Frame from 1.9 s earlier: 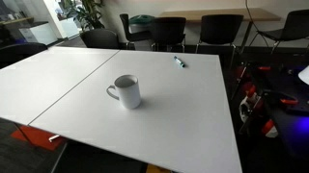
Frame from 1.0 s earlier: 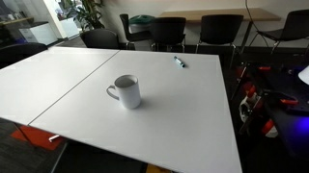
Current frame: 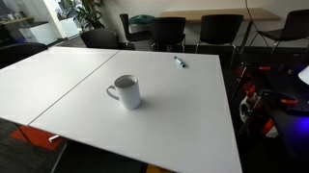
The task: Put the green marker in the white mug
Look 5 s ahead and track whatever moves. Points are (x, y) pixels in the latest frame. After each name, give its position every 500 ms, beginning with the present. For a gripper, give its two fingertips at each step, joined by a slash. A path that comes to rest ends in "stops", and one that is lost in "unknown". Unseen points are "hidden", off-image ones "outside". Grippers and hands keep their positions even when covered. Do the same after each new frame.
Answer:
gripper: outside (201, 7)/(179, 8) (205, 14)/(185, 17) (197, 23)/(180, 24) (193, 34)/(177, 36) (189, 43)/(174, 45) (187, 53)/(173, 55) (188, 56)/(175, 58) (187, 57)/(174, 59) (186, 59)/(173, 61) (183, 62)/(175, 63)

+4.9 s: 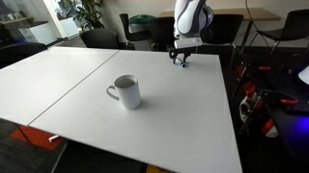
green marker: (180, 62) (179, 62) (176, 55) (166, 33) (162, 13) hidden hidden hidden hidden (152, 0) (146, 5)
gripper: (184, 61)/(174, 63) (180, 62)/(177, 63) (177, 56)/(174, 56) (167, 32)/(164, 32) (161, 11)/(158, 11) outside outside outside outside (150, 1)/(150, 1) (145, 7)/(147, 7)

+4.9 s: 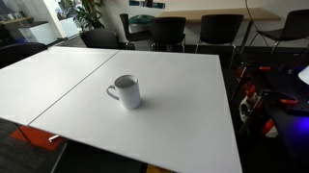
green marker: (147, 4) (138, 6) (132, 12) (125, 17) (119, 23) (121, 32) (121, 42) (119, 53) (118, 62) (117, 69) (123, 86)
gripper: (147, 7)/(148, 7) (137, 9)/(139, 9) (135, 10)/(137, 10) (125, 23)/(129, 24) (117, 26)/(122, 28) (120, 39)/(126, 40) (120, 48)/(125, 49) (119, 59)/(125, 60) (118, 68)/(123, 68) (116, 73)/(121, 73) (116, 75)/(123, 76)

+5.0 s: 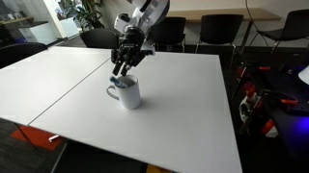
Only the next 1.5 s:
green marker: (123, 86) (127, 90) (129, 93) (129, 93)
gripper: (116, 75)/(123, 76) (111, 68)/(129, 70) (106, 42)/(126, 45) (112, 20)/(128, 17)

